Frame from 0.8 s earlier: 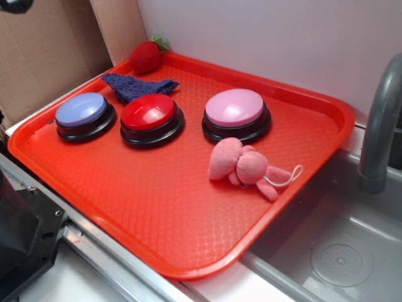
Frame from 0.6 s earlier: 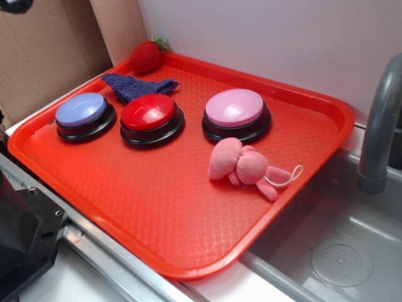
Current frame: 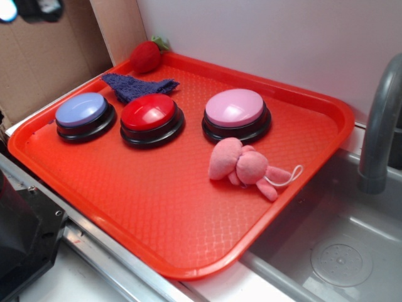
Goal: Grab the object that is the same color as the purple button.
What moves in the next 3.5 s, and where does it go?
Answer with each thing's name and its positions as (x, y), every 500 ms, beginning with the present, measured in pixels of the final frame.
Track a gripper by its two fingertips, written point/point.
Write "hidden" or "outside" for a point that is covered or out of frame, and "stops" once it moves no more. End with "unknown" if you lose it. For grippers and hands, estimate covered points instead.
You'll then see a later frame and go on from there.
dark purple cloth: (136, 87) (136, 87) (136, 87) (136, 87) (137, 88) (139, 89) (134, 88) (125, 73)
robot's right gripper: (11, 25)/(48, 24) (50, 53)/(95, 41) (78, 72)/(120, 55) (100, 82)/(135, 62) (111, 91)/(144, 72) (123, 92)/(143, 80) (120, 73)/(131, 66) (109, 38)/(121, 34)

